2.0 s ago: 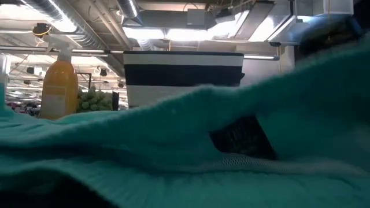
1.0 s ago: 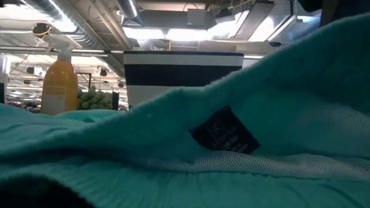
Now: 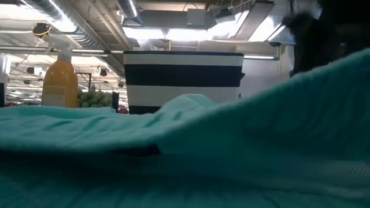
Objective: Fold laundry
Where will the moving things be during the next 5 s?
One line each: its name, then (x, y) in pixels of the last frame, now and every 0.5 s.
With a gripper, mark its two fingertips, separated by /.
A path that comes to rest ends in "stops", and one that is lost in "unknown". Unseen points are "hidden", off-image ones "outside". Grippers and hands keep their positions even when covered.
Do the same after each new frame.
teal shorts: (188, 149) (188, 147) (194, 139) stops
robot's left gripper: outside outside outside (17, 74)/(11, 75) (87, 88)/(88, 89) (81, 117)/(82, 117) (54, 129)/(55, 129) (87, 100)/(88, 100) (116, 104)/(116, 104) (98, 118)/(98, 119) (120, 96)/(120, 97)
robot's right gripper: (315, 111)/(291, 97) (305, 159)/(294, 150) (311, 118)/(307, 117) (254, 69)/(254, 69) (246, 88)/(245, 88) (209, 95)/(209, 96) (255, 140)/(255, 140) (267, 127)/(267, 127) (243, 107)/(243, 108) (257, 131)/(257, 131) (258, 129)/(258, 129)

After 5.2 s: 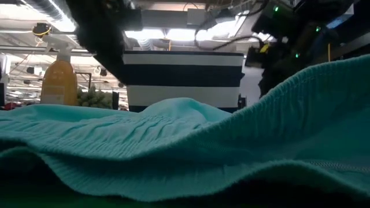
teal shorts: (194, 139) (194, 139) (194, 139) (194, 139) (194, 139) (180, 131) (159, 121) (158, 120) (161, 117) (162, 112) (162, 107)
robot's left gripper: (129, 83)/(129, 83) (133, 72)/(133, 72) (137, 77)/(137, 76) (125, 81)/(123, 81) (130, 75)/(129, 74) (150, 58)/(149, 56) (175, 59)/(174, 50) (192, 67)/(195, 50) (191, 72)/(196, 56) (195, 64)/(200, 52) (189, 68)/(193, 56)
robot's right gripper: (254, 114)/(254, 114) (266, 45)/(265, 45) (321, 47)/(320, 48) outside outside/(308, 116) (261, 109)/(253, 105) (205, 92)/(204, 92) (200, 84)/(199, 84) (195, 67)/(195, 67) (200, 64)/(200, 64) (192, 50)/(192, 50)

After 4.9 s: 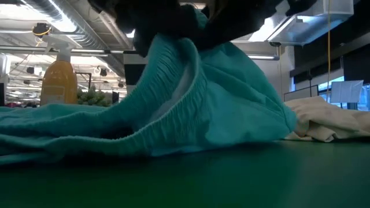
teal shorts: (162, 107) (162, 107) (161, 106) (158, 103) (153, 96) (141, 92) (124, 82) (110, 80) (123, 76) (136, 72) (110, 98)
robot's left gripper: (198, 57)/(203, 43) (187, 70)/(192, 59) (189, 66)/(191, 63) (188, 65)/(188, 65) (185, 48)/(185, 48) (170, 38)/(170, 37) outside outside outside outside (80, 13)/(80, 13)
robot's right gripper: (191, 48)/(191, 48) (192, 50)/(192, 50) (195, 50)/(194, 50) (238, 55)/(218, 55) (282, 97)/(256, 92) (298, 139)/(273, 127) (269, 142)/(255, 127) (254, 94)/(253, 94) (271, 60)/(271, 60) (297, 66)/(297, 66) (323, 118)/(307, 117)

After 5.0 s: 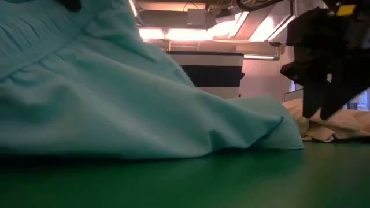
teal shorts: (110, 98) (109, 99) (110, 97) (113, 92) (119, 81) (110, 95) (98, 110) (95, 112) stops
robot's left gripper: (80, 13)/(80, 13) (77, 21)/(77, 21) (77, 21)/(77, 20) (52, 7)/(51, 6) outside outside outside outside outside outside outside
robot's right gripper: (323, 118)/(307, 117) (294, 136)/(281, 129) (277, 154)/(272, 150) (278, 92)/(278, 92) (272, 52)/(272, 52) (247, 53)/(247, 53) (235, 83)/(234, 84) (281, 80)/(274, 84) (264, 118)/(255, 122) (251, 144)/(248, 142) (260, 106)/(260, 105)

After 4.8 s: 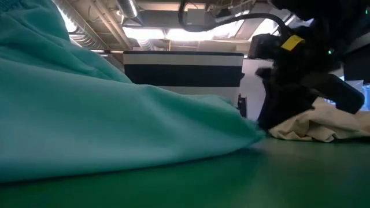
teal shorts: (94, 111) (96, 112) (97, 112) (97, 112) (100, 110) (113, 94) (120, 72) (100, 76) (95, 93) (91, 111) (90, 117)
robot's right gripper: (258, 127)/(258, 127) (276, 114)/(274, 113) (246, 96)/(234, 88) (224, 118)/(213, 108) (228, 121)/(227, 120) (275, 88)/(274, 88) (268, 19)/(268, 19) (188, 26)/(188, 26) (156, 85)/(156, 85) (147, 100)/(147, 99) (149, 87)/(149, 81)

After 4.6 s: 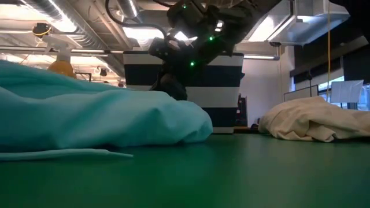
teal shorts: (90, 114) (90, 117) (90, 120) (90, 120) (88, 122) (84, 124) (72, 121) (72, 121) (71, 121) (67, 117) (67, 117)
robot's left gripper: outside outside outside outside outside outside (19, 63)/(3, 51) outside outside (26, 66)/(11, 57) outside
robot's right gripper: (147, 98)/(147, 97) (148, 82)/(148, 75) (154, 83)/(152, 82) (167, 103)/(167, 103) (176, 101)/(176, 101) (195, 131)/(195, 131) (201, 114)/(201, 114) (191, 90)/(191, 90) (187, 128)/(187, 128) (188, 119)/(188, 119) (188, 98)/(188, 98)

